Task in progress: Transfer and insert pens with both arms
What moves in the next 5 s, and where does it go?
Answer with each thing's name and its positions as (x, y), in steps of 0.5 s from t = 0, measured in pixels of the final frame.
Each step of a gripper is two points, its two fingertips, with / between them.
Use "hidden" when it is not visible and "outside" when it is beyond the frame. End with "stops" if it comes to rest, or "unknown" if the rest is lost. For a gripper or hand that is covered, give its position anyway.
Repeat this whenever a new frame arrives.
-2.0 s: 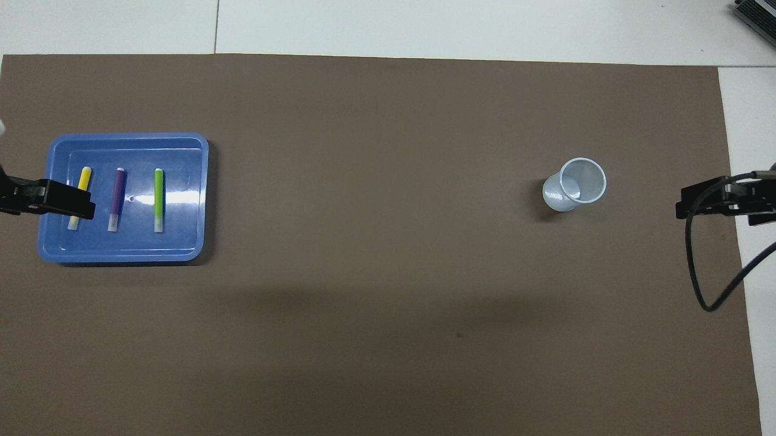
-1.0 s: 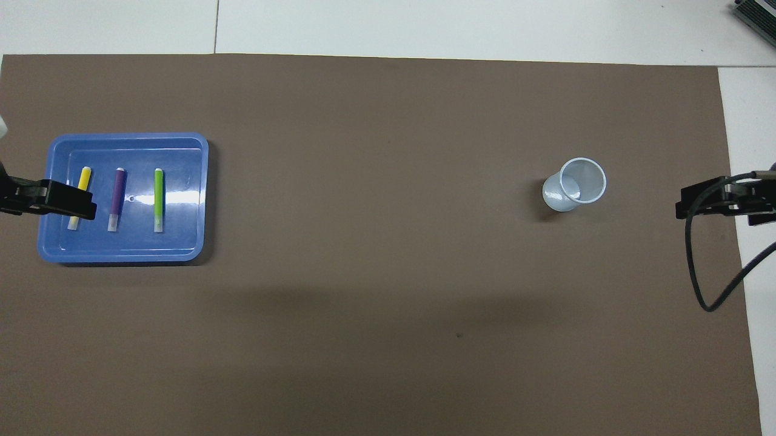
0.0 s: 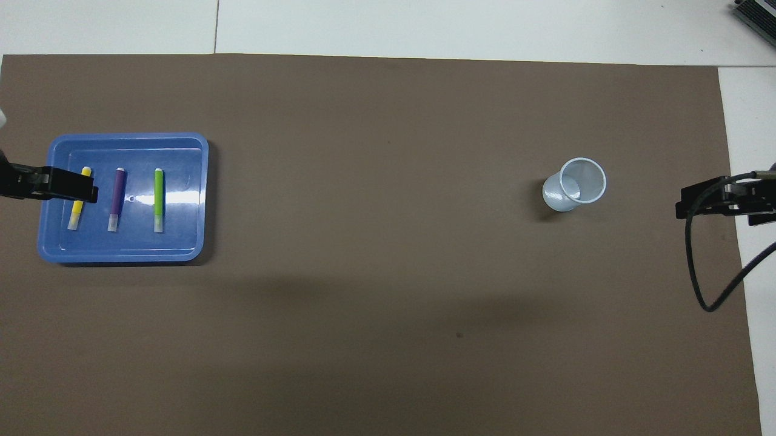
robot's left gripper: (90, 192)/(22, 189) (124, 177)/(64, 174) (139, 172)/(86, 168) (155, 180)/(109, 176) (170, 182)/(126, 179) (176, 199)/(133, 196) (183, 217)/(141, 214) (178, 223)/(147, 220) (172, 223)/(152, 221) (168, 222)/(155, 221) (164, 220)/(157, 220)

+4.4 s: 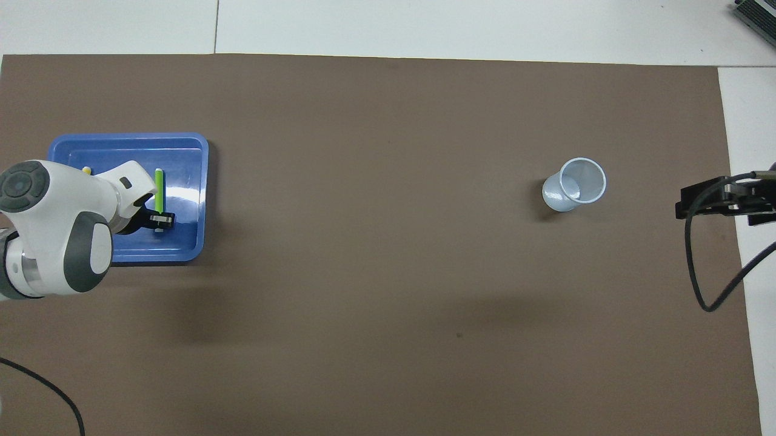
green pen: (159, 200) (163, 200) (164, 198) (178, 198) (221, 211) (322, 237) (388, 225) (404, 213) (415, 213) (424, 217) (424, 217)
robot's left gripper: (169, 222)/(155, 221) (164, 221)/(157, 220) (163, 220)/(156, 219) (165, 217)/(156, 216) (223, 237)/(214, 238) (328, 265)/(319, 267) (409, 251)/(400, 255) (417, 230)/(408, 234) (433, 241)/(423, 245) (441, 241)/(431, 245) (440, 241)/(431, 245)
robot's right gripper: (751, 217)/(683, 211) (751, 217)/(683, 211) (751, 217)/(683, 211) (751, 208)/(683, 201) (665, 176)/(614, 154) (487, 147)/(453, 104) (442, 173)/(405, 140) (454, 197)/(411, 174) (439, 183)/(401, 174) (427, 189)/(394, 184) (421, 187)/(402, 185)

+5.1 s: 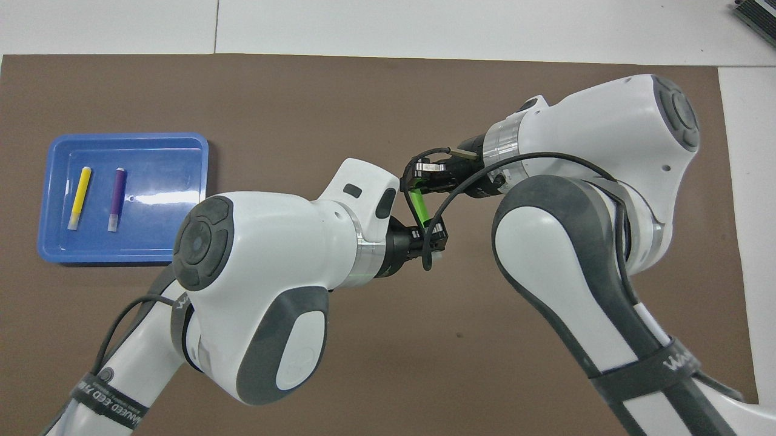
green pen: (424, 217) (427, 217) (429, 216) (478, 199) (559, 156) (584, 144) (590, 145) (586, 160) (577, 166) (574, 173) (572, 182)
robot's left gripper: (440, 241)/(431, 245) (442, 241)/(433, 245) (452, 233)/(421, 248) (417, 237)/(366, 260) (296, 216)/(243, 230) (171, 198)/(113, 199) (107, 182)/(48, 178) (111, 175)/(57, 169) (104, 188)/(54, 181) (127, 201)/(82, 197) (136, 211)/(92, 207)
robot's right gripper: (419, 187)/(403, 185) (419, 188)/(409, 187) (422, 188)/(413, 186) (458, 169)/(449, 169) (545, 130)/(538, 132) (567, 104)/(560, 110) (575, 116)/(569, 123) (576, 136)/(570, 143) (568, 138)/(562, 145) (566, 149)/(560, 155) (574, 145)/(558, 164)

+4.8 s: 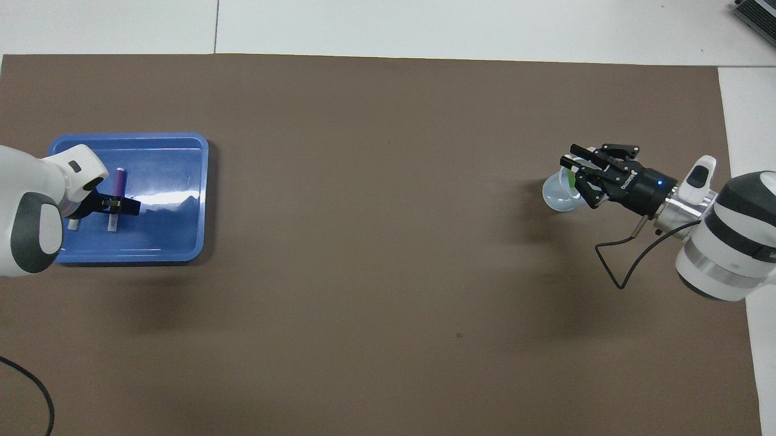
purple pen: (116, 200) (116, 200) (118, 200) (120, 200) (122, 199) (134, 188) (199, 196) (270, 210) (348, 228) (407, 234) (433, 228)
robot's left gripper: (134, 209)/(89, 205) (137, 213)/(96, 209) (137, 212)/(109, 210) (123, 210)/(113, 209) (122, 209)/(113, 209) (137, 198)/(129, 198) (189, 205)/(180, 205) (275, 219)/(266, 222) (364, 239)/(355, 243) (427, 248)/(418, 252) (442, 237)/(433, 241)
robot's right gripper: (569, 148)/(560, 159) (589, 136)/(560, 165) (576, 129)/(541, 147) (588, 117)/(549, 137) (610, 123)/(564, 144) (606, 171)/(551, 177) (657, 198)/(594, 197) (640, 204)/(583, 197) (536, 191)/(493, 167) (468, 195)/(429, 169) (462, 195)/(422, 184)

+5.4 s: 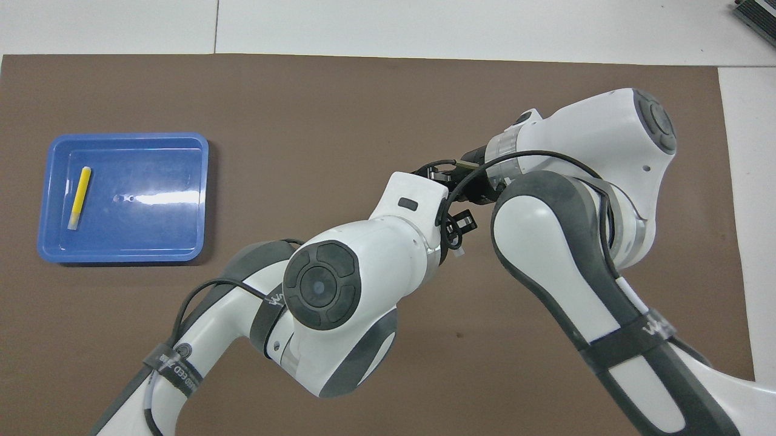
purple pen: (445, 218) (446, 217) (447, 217) (447, 217) (447, 216) (502, 182) (576, 138) (584, 138) (585, 146) (588, 158) (579, 174)
robot's left gripper: (456, 226)/(447, 230) (456, 226)/(447, 231) (457, 226)/(448, 231) (457, 225)/(448, 230) (462, 230)/(424, 251) (393, 236)/(342, 257) (263, 208)/(207, 217) (145, 196)/(88, 190) (99, 180)/(45, 171) (104, 187)/(56, 177) (105, 207)/(62, 197)
robot's right gripper: (440, 198)/(403, 194) (445, 193)/(414, 191) (436, 191)/(423, 190) (436, 190)/(428, 189) (437, 189)/(428, 189) (491, 154)/(483, 156) (566, 109)/(560, 114) (569, 107)/(562, 114) (579, 118)/(573, 125) (581, 133)/(575, 140) (582, 138)/(575, 146)

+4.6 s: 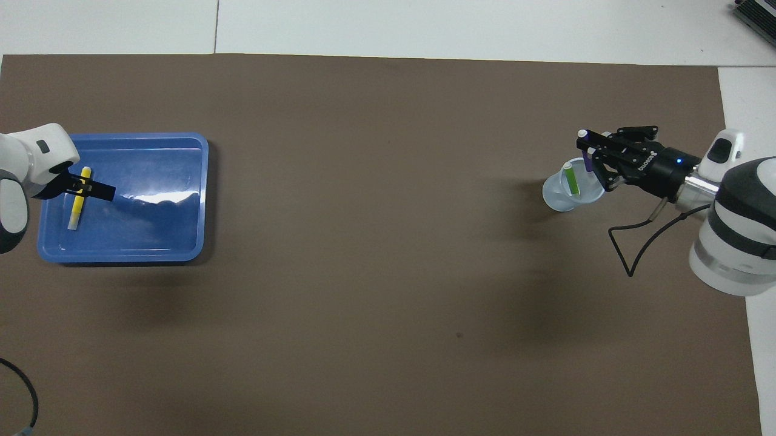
purple pen: (589, 161) (576, 178) (575, 182) (575, 182) (575, 182) (575, 182) (575, 182) (575, 182) hidden hidden hidden
yellow pen: (80, 199) (80, 199) (80, 199) (81, 199) (81, 199) (83, 199) (84, 198) (90, 196) (112, 182) (187, 189) (280, 212)
robot's left gripper: (109, 193)/(64, 182) (98, 208)/(55, 197) (106, 219)/(64, 208) (104, 219)/(70, 210) (98, 218)/(72, 211) (95, 215)/(70, 209) (88, 213)/(75, 210) (87, 210)/(79, 208) (110, 196)/(101, 195) (181, 203)/(173, 203) (291, 224)/(282, 226)
robot's right gripper: (583, 135)/(577, 142) (583, 139)/(573, 150) (600, 130)/(569, 160) (619, 115)/(583, 146) (635, 125)/(587, 149) (638, 165)/(579, 165) (610, 186)/(547, 177) (584, 188)/(520, 175) (532, 181)/(477, 155) (472, 177)/(429, 140) (429, 175)/(383, 153)

